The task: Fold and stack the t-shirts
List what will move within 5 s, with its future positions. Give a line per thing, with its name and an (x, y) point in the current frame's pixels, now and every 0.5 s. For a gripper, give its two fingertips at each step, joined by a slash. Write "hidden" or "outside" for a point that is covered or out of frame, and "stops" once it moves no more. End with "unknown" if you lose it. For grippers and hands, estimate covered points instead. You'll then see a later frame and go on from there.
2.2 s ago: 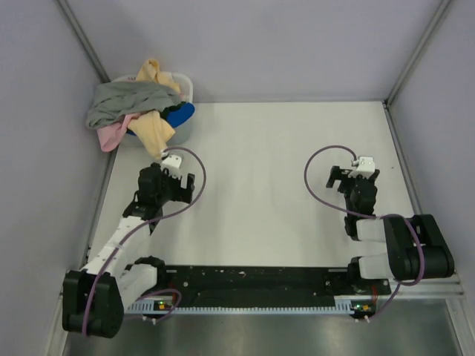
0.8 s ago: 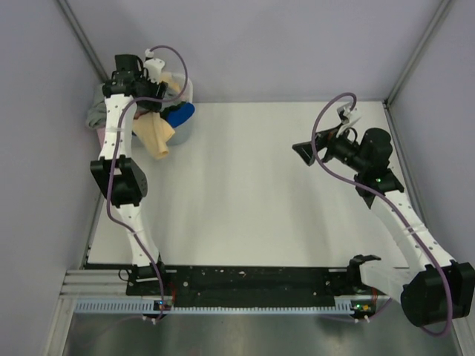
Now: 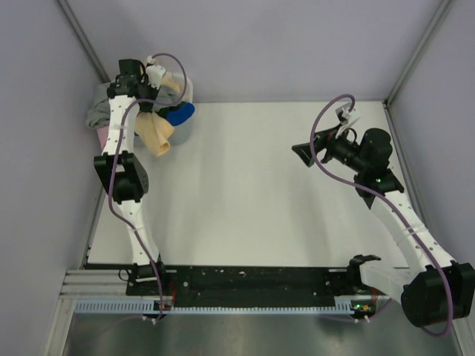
grey t-shirt: (131, 100) (131, 98) (148, 112) (200, 138) (234, 186) (237, 193) (237, 193) (238, 193) (244, 191) (267, 182) (295, 157)
robot's left gripper: (149, 108)/(149, 108) (149, 98)/(149, 98) (157, 80)/(157, 80) (227, 113)/(227, 113) (269, 155)/(269, 155) (254, 147)/(266, 167) (140, 179)/(158, 189) (153, 186)/(164, 205) (166, 200)/(166, 200) (159, 152)/(159, 152) (129, 130)/(129, 130)
robot's right gripper: (293, 146)/(311, 134) (292, 146)/(311, 135) (270, 160)/(286, 145) (257, 148)/(270, 126) (274, 153)/(294, 139) (311, 162)/(330, 166) (246, 187)/(268, 179) (248, 199)/(257, 195) (270, 184)/(271, 184) (322, 130)/(322, 130) (431, 111)/(431, 111)

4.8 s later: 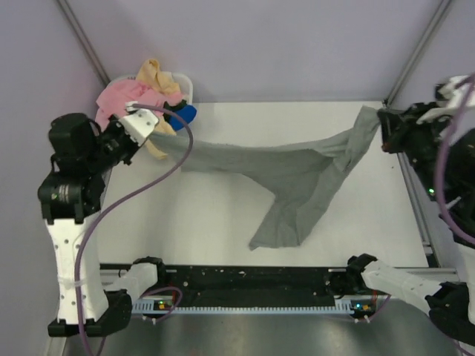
grey t-shirt: (291, 172) (301, 136) (310, 99) (292, 96) (281, 159) (281, 188) (281, 187) (281, 184) stops
robot's left gripper: (142, 130)/(142, 130) (143, 129)/(143, 129) (175, 62)/(175, 62) (184, 80)/(184, 80) (183, 186)/(183, 186) (181, 204)/(181, 204) (185, 185)/(185, 185) (183, 180)/(183, 180) (177, 162)/(184, 171) (187, 199)/(188, 206) (186, 220)/(188, 225)
robot's right gripper: (382, 108)/(382, 108) (395, 105)/(395, 105) (388, 43)/(389, 43) (416, 70)/(416, 70) (347, 202)/(348, 202) (344, 206)/(344, 206) (352, 198)/(352, 198) (352, 194)/(352, 194) (351, 173)/(369, 186) (350, 224)/(350, 224) (365, 203)/(365, 204)

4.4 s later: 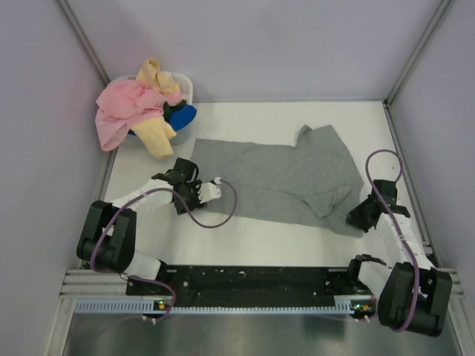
robot's left gripper: (186, 199)/(188, 210) (188, 218)/(188, 219) (183, 196)/(192, 213) (184, 194)/(194, 209) (182, 193)/(192, 208) (181, 193)/(192, 208) (180, 193)/(191, 208) (180, 194)/(190, 209) (179, 193)/(190, 208) (179, 194)/(189, 209) (182, 215)/(189, 232)
robot's right gripper: (349, 220)/(350, 221) (363, 206)/(363, 206) (339, 186)/(355, 195) (332, 197)/(339, 200) (327, 191)/(327, 191) (316, 180)/(316, 180) (295, 164)/(308, 172) (321, 182)/(322, 183) (319, 184)/(319, 184) (297, 157)/(304, 159) (360, 201)/(372, 220)

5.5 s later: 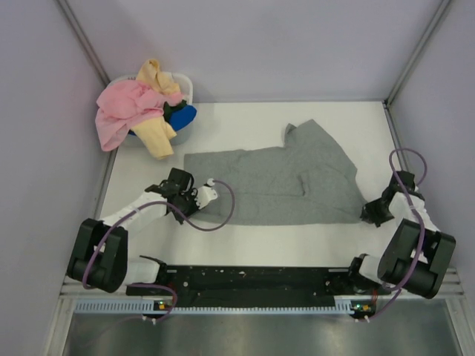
grey t-shirt: (283, 182) (286, 202) (287, 204) (287, 205) (287, 206) (287, 208) (287, 221) (284, 217) (285, 221) stops
robot's left gripper: (189, 217)/(189, 217) (184, 232)/(186, 241) (183, 169)/(192, 181) (189, 164)/(198, 175) (196, 176)/(197, 177) (192, 177)/(192, 177) (189, 210)/(189, 210) (191, 192)/(191, 192) (195, 200)/(195, 200) (189, 209)/(192, 221) (194, 197)/(199, 210)
robot's right gripper: (364, 219)/(364, 219) (378, 229)/(379, 234) (358, 148)/(376, 166) (315, 126)/(332, 132) (309, 142)/(313, 143) (329, 153)/(329, 153) (342, 207)/(342, 207) (356, 182)/(356, 182) (357, 192)/(358, 192) (352, 212)/(369, 221) (324, 203)/(324, 203)

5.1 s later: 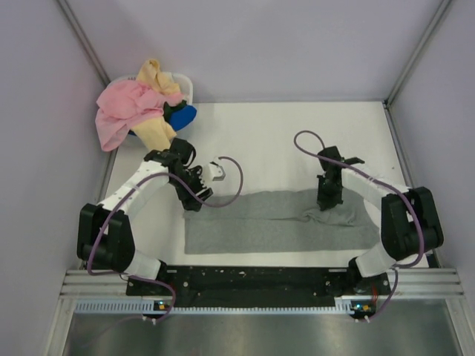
grey t-shirt: (285, 222) (284, 222) (284, 223) (283, 223) (283, 223) (282, 223) (282, 223) (283, 223) (286, 220) (286, 215) (266, 195)
robot's left gripper: (195, 197)/(199, 210) (226, 184)/(228, 200) (314, 221)/(308, 236) (323, 228)/(319, 239) (319, 234)/(314, 245) (313, 237)/(313, 237) (301, 247)/(301, 247) (301, 238)/(294, 252) (252, 185)/(254, 200) (200, 200)/(203, 205) (188, 219)/(192, 227)
robot's right gripper: (322, 208)/(322, 208) (311, 217)/(313, 218) (350, 197)/(362, 208) (354, 197)/(364, 206) (355, 199)/(361, 205) (358, 202)/(358, 202) (359, 201)/(359, 201) (359, 198)/(359, 198) (357, 181)/(366, 189) (346, 180)/(346, 180) (293, 130)/(302, 134)

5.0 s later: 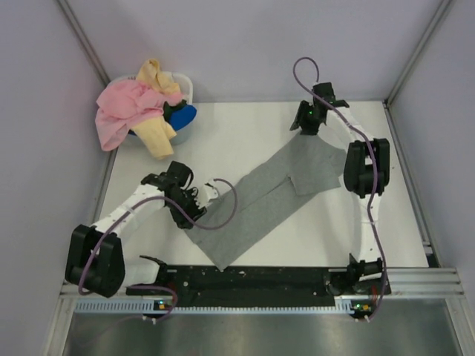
grey t-shirt: (266, 195) (267, 190) (269, 181) (269, 181) (269, 181) (268, 178) (270, 164) (270, 157) stops
robot's left gripper: (188, 220)/(192, 228) (193, 216)/(195, 222) (218, 240)/(216, 253) (227, 237)/(222, 255) (226, 243)/(226, 245) (228, 237)/(228, 237) (245, 163)/(245, 163) (244, 154)/(244, 155) (236, 136)/(243, 149) (241, 187)/(240, 202) (240, 197)/(240, 197)
robot's right gripper: (293, 130)/(301, 134) (328, 169)/(329, 170) (275, 121)/(284, 124) (281, 191)/(293, 173) (285, 263)/(279, 247) (280, 240)/(280, 239) (292, 178)/(292, 178) (292, 166)/(293, 165) (298, 156)/(307, 142) (288, 210)/(287, 195) (290, 205)/(290, 204)

